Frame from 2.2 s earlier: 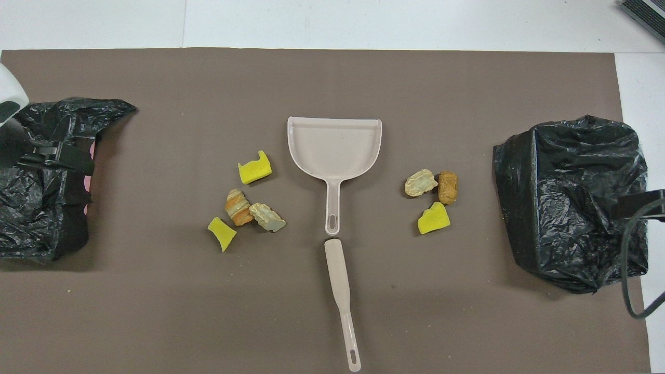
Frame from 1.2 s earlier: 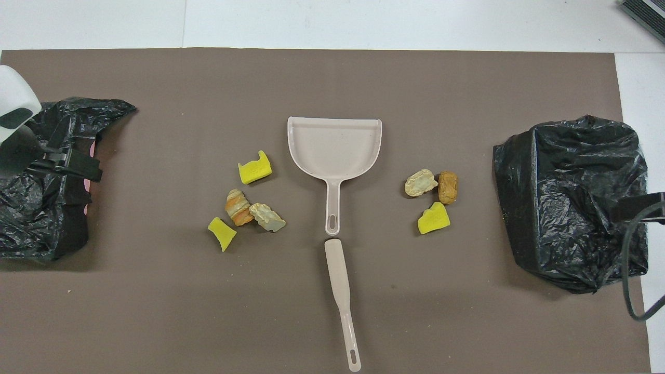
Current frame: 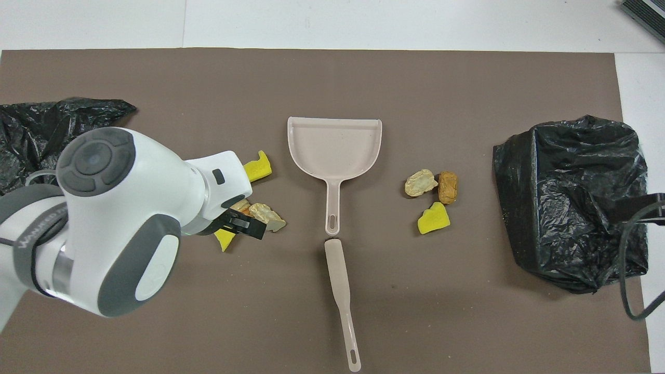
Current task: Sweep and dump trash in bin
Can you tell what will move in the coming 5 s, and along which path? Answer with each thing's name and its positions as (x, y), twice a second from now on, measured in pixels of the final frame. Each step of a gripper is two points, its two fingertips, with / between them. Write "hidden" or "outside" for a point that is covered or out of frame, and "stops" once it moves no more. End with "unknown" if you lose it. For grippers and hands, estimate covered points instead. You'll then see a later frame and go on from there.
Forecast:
beige hand brush: (342, 303) (342, 303) (342, 303) (342, 303) (342, 303) (341, 303) (310, 290) (259, 260) (200, 227) (149, 206) (130, 206)
striped croissant piece: (239, 207) (239, 207) (239, 207) (239, 207) (239, 207) (239, 207) (239, 207) (214, 198) hidden (201, 194) (201, 194)
pale bread chunk: (267, 216) (267, 216) (267, 216) (267, 216) (267, 216) (267, 216) (267, 216) hidden (242, 197) stops
robot's left gripper: (253, 228)/(210, 214) (310, 258)/(266, 255) (350, 292)/(309, 295) (369, 323)/(330, 326) (366, 320)/(329, 325) (353, 324)/(336, 326) (322, 311)/(311, 313) (278, 279)/(267, 283) (227, 242)/(217, 249) (175, 223)/(164, 230) (132, 221)/(120, 225)
robot's right gripper: outside/(614, 215) outside/(614, 216) outside/(614, 216) outside/(615, 218) outside/(616, 220) outside/(617, 221) outside/(617, 221) outside/(603, 223) (508, 201)/(455, 198) (390, 192)/(349, 183) (356, 204)/(318, 195)

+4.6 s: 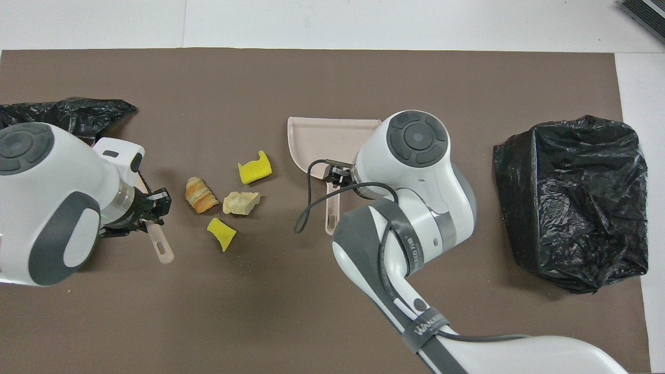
beige dustpan: (335, 164) (335, 164) (336, 164) (337, 167) (335, 182) (328, 203) (321, 207) stops
beige hand brush: (136, 202) (127, 207) (134, 216) (152, 223) (166, 228) (183, 233) (196, 234) (241, 240) (282, 239) (267, 213) (229, 192)
notched yellow sponge piece: (255, 168) (255, 168) (255, 168) (255, 168) (255, 168) (255, 168) (255, 168) (260, 163) (266, 158) stops
striped croissant piece: (201, 194) (201, 194) (201, 194) (201, 194) (201, 194) (204, 194) (211, 194) (250, 193) (291, 187) (305, 177) (308, 174)
pale bread chunk: (241, 203) (241, 203) (241, 203) (241, 203) (241, 203) (241, 203) (245, 204) (277, 215) (304, 220) (301, 213) (304, 212)
yellow sponge wedge: (221, 233) (221, 233) (221, 233) (221, 233) (221, 233) (221, 233) (222, 233) hidden hidden hidden (271, 219)
robot's left gripper: (159, 220)/(148, 226) (129, 226)/(117, 229) (138, 236)/(127, 237) (158, 243)/(147, 244) (172, 248)/(161, 249) (197, 251)/(187, 254) (205, 252)/(195, 255) (251, 259)/(240, 261) (298, 265)/(287, 266) (279, 235)/(268, 237) (235, 212)/(224, 213)
robot's right gripper: (377, 194)/(337, 183) (355, 207)/(317, 199) (340, 210)/(327, 208) (355, 204)/(341, 206) (379, 210)/(371, 221) (386, 209)/(384, 222) (374, 216)/(370, 229) stops

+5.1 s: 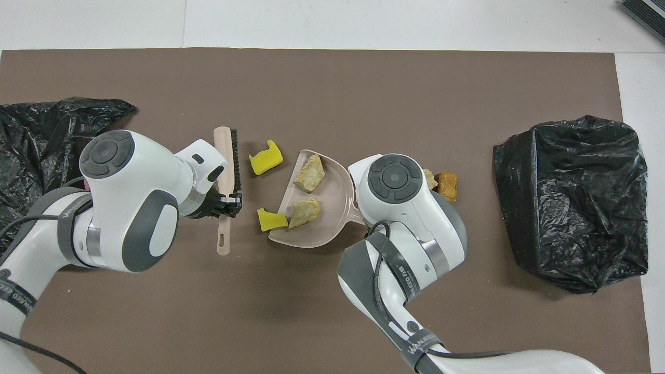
beige dustpan: (322, 203) (322, 203) (322, 202) (322, 201) (353, 171) (463, 167) (614, 197) (655, 212) (656, 221) (655, 221) (655, 209)
beige hand brush: (224, 190) (254, 209) (258, 220) (243, 219) (235, 217) (263, 242) (294, 286) (290, 282) stops
notched yellow sponge piece: (266, 158) (285, 161) (299, 170) (307, 175) (336, 143) (440, 132) (583, 165) (618, 183) (574, 187) (558, 186) (559, 184)
striped croissant piece: (309, 173) (310, 174) (322, 176) (330, 177) (360, 148) (467, 140) (613, 168) (649, 183) (594, 190) (560, 193) (552, 192)
pale bread chunk: (304, 212) (304, 211) (309, 210) (312, 210) (337, 180) (440, 175) (593, 208) (630, 223) (605, 227) (583, 221) (577, 214)
yellow sponge wedge: (271, 219) (274, 220) (290, 227) (298, 230) (319, 198) (417, 195) (571, 231) (610, 246) (613, 254) (615, 255) (604, 244)
robot's left gripper: (232, 211)/(222, 212) (258, 231)/(248, 231) (282, 260)/(271, 258) (246, 240)/(236, 239) (240, 238)/(230, 238) (272, 261)/(261, 262) (304, 306)/(293, 307) (301, 294)/(280, 298) (282, 234)/(243, 243) (225, 192)/(185, 200) (154, 177)/(109, 183)
robot's right gripper: (378, 216)/(373, 229) (378, 217)/(373, 229) (378, 217)/(373, 230) (379, 217)/(374, 229) (409, 196)/(402, 208) (528, 199)/(521, 213) outside outside outside outside outside

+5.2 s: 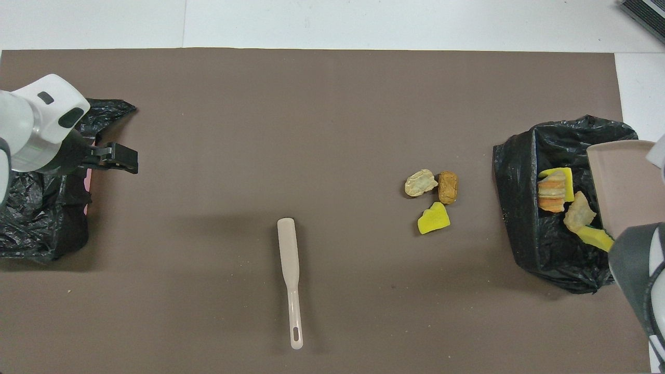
beige dustpan: (655, 202) (655, 197) (583, 188) (457, 161) (358, 130) (310, 126) (301, 133) stops
yellow sponge wedge: (595, 239) (587, 241) hidden hidden (587, 249) stops
robot's left gripper: (133, 167)/(85, 171) (89, 161)/(40, 168) (89, 170)/(37, 171) (88, 173)/(35, 174) (84, 173)/(31, 174) stops
robot's right gripper: outside outside outside (514, 204)/(498, 215) (372, 173)/(356, 176) (311, 168)/(298, 168) (306, 174)/(291, 173) (326, 176)/(285, 174) (314, 249)/(268, 251) (308, 303)/(269, 312) (310, 306)/(272, 316)

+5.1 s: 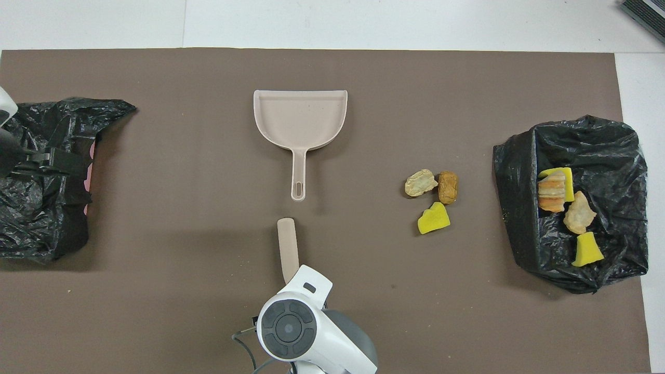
beige dustpan: (300, 135) (300, 135) (300, 135) (300, 135) (300, 135) (300, 135) (300, 135) (295, 133) (283, 139) (287, 150) (295, 175)
beige hand brush: (290, 282) (286, 284) (321, 280) (417, 256) (472, 225) (476, 222) (450, 229) (452, 224) (472, 232) (456, 242) (424, 237)
oval pale pastry piece: (421, 183) (421, 183) (421, 183) (421, 183) (421, 183) (417, 183) (397, 184) (392, 184) (392, 184) (392, 184) (382, 180)
brown nugget: (448, 187) (448, 187) (448, 187) (448, 187) (448, 187) (444, 189) (422, 199) (417, 201) (417, 201) (417, 201) (404, 199)
yellow sponge chunk: (433, 218) (433, 218) (433, 218) (433, 218) (433, 218) (432, 221) (424, 234) (418, 236) (418, 236) (418, 236) (401, 236)
robot's left gripper: (81, 173)/(27, 175) (81, 173)/(27, 175) (111, 171)/(58, 169) (205, 160)/(156, 159) (296, 169)/(254, 166) (317, 175)/(279, 172) (309, 171)/(289, 170) (293, 169)/(280, 167) (247, 176)/(237, 167) (240, 178)/(233, 167) (240, 185)/(238, 172)
robot's right gripper: (310, 307)/(272, 317) (301, 313)/(289, 316) (336, 311)/(324, 314) (437, 290)/(424, 292) (490, 255)/(477, 258) (493, 252)/(481, 254) (458, 263)/(447, 266) (463, 254)/(451, 254) (481, 266)/(469, 266) (461, 274)/(449, 274) (432, 273)/(421, 271)

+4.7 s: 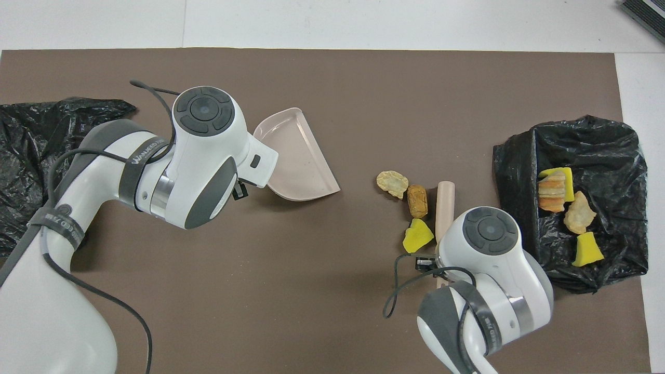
beige dustpan: (286, 158) (300, 186) (312, 204) (316, 206) (313, 202) (309, 196) (309, 195) (309, 195) (309, 195) (309, 195) (295, 189)
beige hand brush: (443, 238) (412, 237) (377, 238) (372, 232) (402, 210) (394, 208) (389, 224) (414, 215) (410, 196) (366, 221) (395, 223)
oval pale pastry piece: (392, 184) (376, 178) (363, 171) (359, 168) (361, 167) (357, 164) (357, 167) (363, 171) (361, 173) (316, 216) (298, 215)
brown nugget: (417, 201) (395, 199) (356, 194) (322, 191) (317, 187) (309, 181) (310, 182) (310, 182) (310, 182) (306, 195) (294, 187)
yellow sponge chunk: (418, 236) (391, 236) (360, 240) (352, 242) (364, 229) (358, 219) (350, 221) (348, 222) (347, 222) (337, 223) (326, 215)
robot's left gripper: (236, 181)/(231, 169) (251, 196)/(249, 183) (263, 215)/(262, 202) (266, 213)/(266, 200) (264, 212)/(263, 200) (258, 210)/(257, 198) (258, 210)/(257, 198) (258, 210)/(257, 198) (258, 210)/(257, 198) (258, 210)/(257, 198) (244, 202)/(243, 189)
robot's right gripper: (446, 273)/(435, 271) (420, 271)/(409, 270) (371, 268)/(361, 265) (365, 272)/(352, 269) (427, 240)/(415, 243) (416, 238)/(407, 243) (389, 269)/(378, 272) (443, 243)/(432, 247) (427, 224)/(417, 228) (376, 257)/(366, 260) (407, 261)/(395, 263)

